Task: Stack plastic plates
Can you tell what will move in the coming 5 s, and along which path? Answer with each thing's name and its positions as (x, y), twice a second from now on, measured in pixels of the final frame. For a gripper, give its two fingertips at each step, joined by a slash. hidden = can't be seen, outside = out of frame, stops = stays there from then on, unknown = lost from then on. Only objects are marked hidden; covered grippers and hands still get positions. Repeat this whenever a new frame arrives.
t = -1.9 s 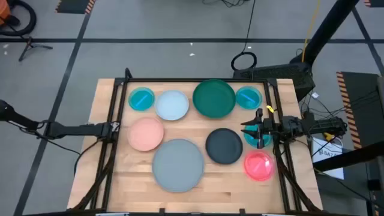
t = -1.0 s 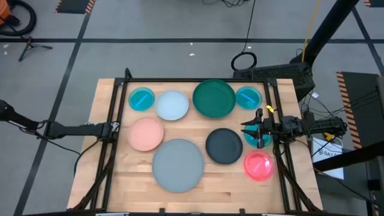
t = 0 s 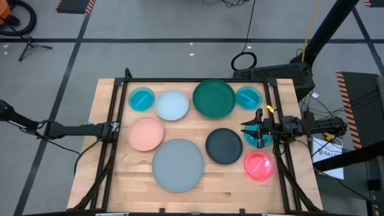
robot's left gripper: outside outside (73, 86)/(71, 91) (127, 109)/(125, 114) (142, 117)/(141, 121) (140, 114)/(138, 118) (147, 116)/(145, 120) (160, 122)/(159, 125) (185, 117)/(185, 121) (193, 98)/(196, 101) (196, 86)/(199, 89)
robot's right gripper: (241, 130)/(241, 125) (241, 125)/(242, 120) (246, 120)/(246, 115) (250, 117)/(250, 112) (254, 115)/(253, 109) (250, 115)/(249, 110) (241, 119)/(241, 113) stops

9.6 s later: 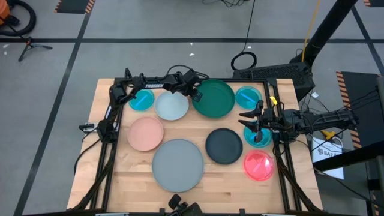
large green plate: (214, 98) (213, 99) (213, 99) (216, 93) (201, 109) (188, 140) (179, 153) (177, 160) (177, 164) stops
robot's left gripper: (191, 92)/(195, 94) (192, 91)/(193, 91) (195, 87)/(195, 87) (203, 68)/(203, 68) (185, 87)/(185, 87) (181, 113)/(181, 114) (173, 128)/(173, 128) (172, 132)/(173, 133) (179, 144)/(179, 146) (167, 140)/(167, 142) (162, 138)/(163, 140)
robot's right gripper: (238, 120)/(239, 115) (238, 120)/(239, 115) (238, 120)/(239, 115) (238, 121)/(238, 116) (238, 121)/(238, 116) (238, 121)/(238, 116) (238, 121)/(238, 116) (238, 121)/(238, 116) (238, 121)/(238, 116) (237, 120)/(238, 114) (225, 124)/(226, 119)

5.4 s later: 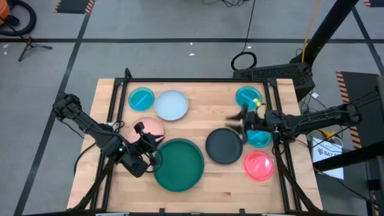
robot's left gripper: (164, 136)/(165, 138) (165, 143)/(166, 145) (162, 150)/(162, 152) (158, 130)/(159, 131) (143, 111)/(144, 113) (156, 163)/(155, 165) (156, 137)/(156, 139) (152, 125)/(151, 127) (142, 113)/(142, 115) (141, 110)/(141, 112) (140, 109)/(140, 111)
robot's right gripper: (224, 126)/(224, 120) (225, 148)/(223, 142) (217, 143)/(216, 138) (217, 132)/(218, 127) (215, 125)/(216, 120) (215, 120)/(216, 115) (215, 120)/(216, 115) (213, 121)/(214, 117) (210, 125)/(212, 120) (215, 129)/(216, 125) (216, 128)/(216, 128)

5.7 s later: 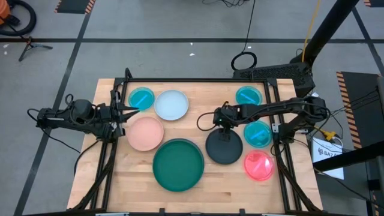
black plate: (224, 146) (224, 146) (224, 146) (220, 140) (216, 134) (207, 136) (190, 145) (183, 152) (181, 160) stops
robot's right gripper: (218, 131)/(220, 122) (220, 130)/(222, 123) (220, 132)/(221, 126) (220, 129)/(220, 129) (225, 119)/(225, 119) (214, 118)/(214, 118) (195, 127)/(195, 127) (187, 134)/(187, 134) (186, 138)/(187, 135) (185, 122)/(187, 119) (181, 113)/(183, 109)

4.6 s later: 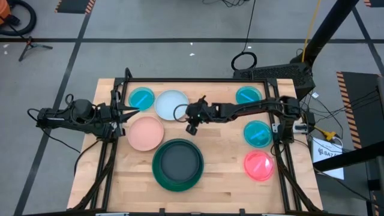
pale blue plate: (172, 105) (172, 105) (172, 105) (173, 105) (177, 106) (181, 117) (185, 129) (188, 141) (186, 153) (182, 159) (179, 161)
robot's right gripper: (185, 119)/(187, 115) (179, 113)/(181, 110) (181, 118)/(181, 113) (182, 119)/(182, 113) (182, 116)/(182, 115) (185, 116)/(185, 116) (189, 129)/(189, 129) (192, 160)/(192, 159) (192, 167)/(192, 165) (196, 168)/(194, 164) (203, 161)/(202, 159)

